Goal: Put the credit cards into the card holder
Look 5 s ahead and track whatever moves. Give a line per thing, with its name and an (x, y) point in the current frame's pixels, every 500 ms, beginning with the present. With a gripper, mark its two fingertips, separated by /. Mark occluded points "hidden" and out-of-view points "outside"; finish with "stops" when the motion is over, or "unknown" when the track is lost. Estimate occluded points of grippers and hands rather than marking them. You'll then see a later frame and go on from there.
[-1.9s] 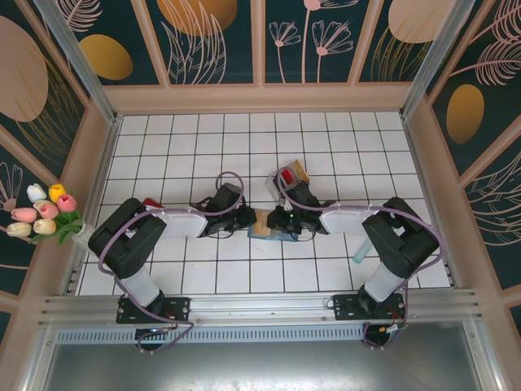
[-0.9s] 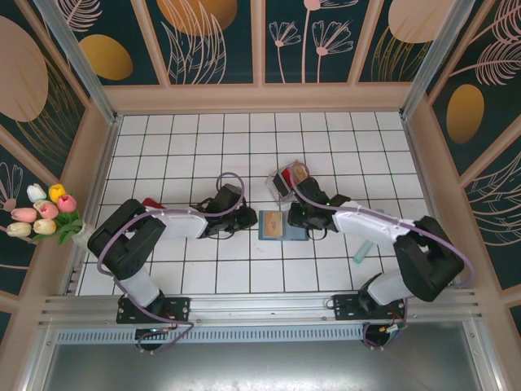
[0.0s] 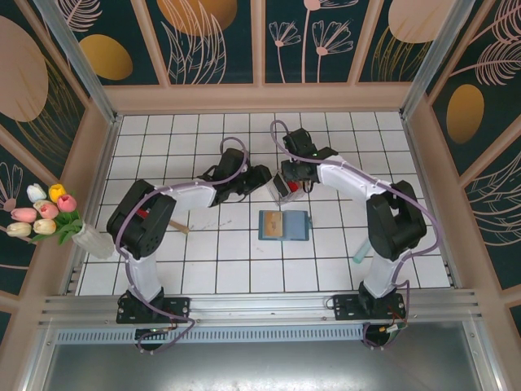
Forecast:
red credit card: (288, 178) hidden hidden hidden hidden hidden hidden (294, 173) (293, 157) (290, 158) (285, 181)
robot's left gripper: (259, 182)/(269, 176) (263, 186)/(273, 179) (265, 188)/(273, 182) (265, 190)/(273, 184) (265, 190)/(273, 185) (265, 190)/(273, 185) (262, 190)/(270, 184) (264, 179)/(274, 172) (279, 161)/(283, 155) (283, 156)/(284, 154) (272, 181)/(273, 181)
robot's right gripper: (289, 172)/(298, 170) (288, 179)/(298, 177) (291, 177)/(299, 174) (293, 177)/(299, 175) (296, 176)/(299, 175) (297, 172)/(298, 171) (294, 167)/(294, 167) (300, 162)/(300, 162) (303, 151)/(303, 151) (298, 152)/(298, 152) (310, 180)/(316, 184)

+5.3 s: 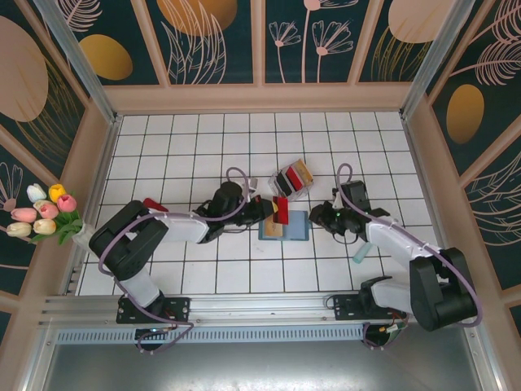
red credit card: (280, 210) (278, 218) (280, 223) (282, 223) (283, 223) (287, 223) (288, 224) (294, 224) stops
robot's left gripper: (275, 208)/(276, 208) (275, 216)/(275, 216) (276, 221)/(277, 221) (277, 222)/(278, 222) (277, 222)/(278, 222) (283, 221)/(284, 221) (284, 222)/(284, 222) (289, 223)/(292, 222) (287, 223)/(294, 220) (289, 222)/(297, 220) (291, 223)/(302, 221)

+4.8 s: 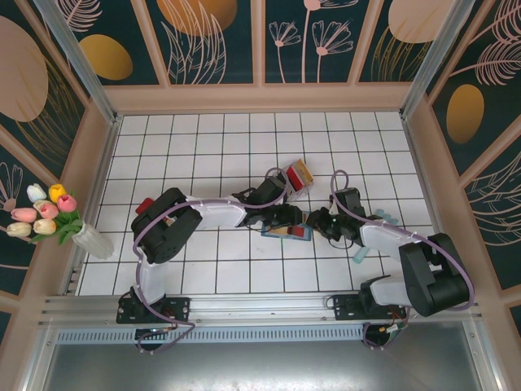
robot's left gripper: (291, 223)/(301, 221) (291, 226)/(302, 225) (280, 222)/(292, 222) (269, 212)/(277, 210) (270, 219)/(276, 218) (270, 219)/(276, 218) (271, 219)/(276, 218) (271, 219)/(277, 218) (271, 218)/(277, 217) (253, 197)/(262, 193) (244, 195)/(254, 190)
robot's right gripper: (307, 222)/(312, 226) (309, 223)/(313, 226) (312, 221)/(317, 224) (293, 213)/(296, 214) (296, 223)/(299, 224) (314, 222)/(317, 224) (320, 226)/(324, 228) (328, 228)/(333, 231) (331, 212)/(339, 215) (291, 181)/(300, 181) (283, 181)/(292, 178)

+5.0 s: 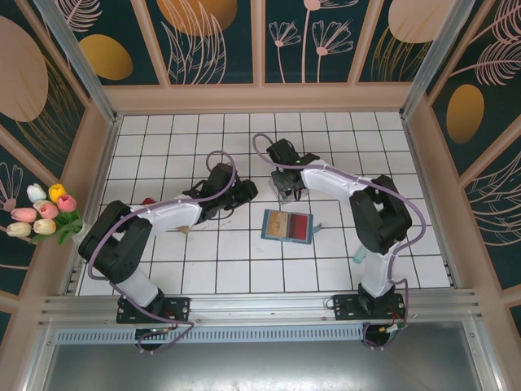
clear card box: (291, 182) (291, 182) (292, 180) (293, 179) (295, 179) (298, 179) stops
robot's left gripper: (244, 195)/(254, 190) (244, 195)/(254, 190) (245, 196)/(255, 190) (245, 198)/(255, 192) (246, 199)/(256, 193) (247, 199)/(257, 194) (258, 210)/(269, 206) (262, 217)/(273, 213) stops
robot's right gripper: (283, 181)/(292, 178) (284, 183)/(292, 179) (289, 179)/(296, 176) (291, 178)/(294, 176) (291, 174)/(293, 174) (291, 172)/(291, 172) (303, 208)/(304, 208) (311, 220)/(311, 220) (315, 221)/(315, 221) (311, 220)/(312, 220) (310, 215)/(310, 215)

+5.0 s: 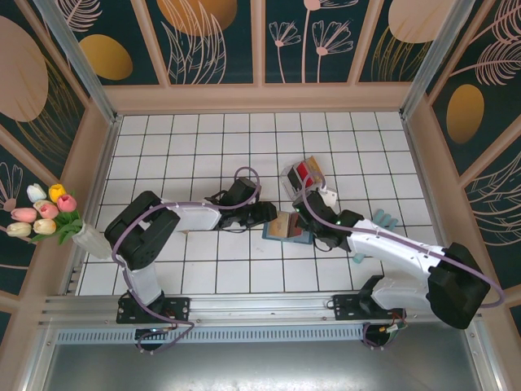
red credit card: (295, 225) (289, 225) (282, 225) stops
black credit card: hidden hidden (303, 205) (300, 217) (295, 227) (292, 227) (291, 224) stops
robot's right gripper: (309, 215)/(310, 215) (299, 210)/(299, 211) (311, 208)/(312, 208) (307, 219)/(307, 219) (301, 221)/(301, 222) (298, 224)/(298, 224) (299, 220)/(299, 220) stops

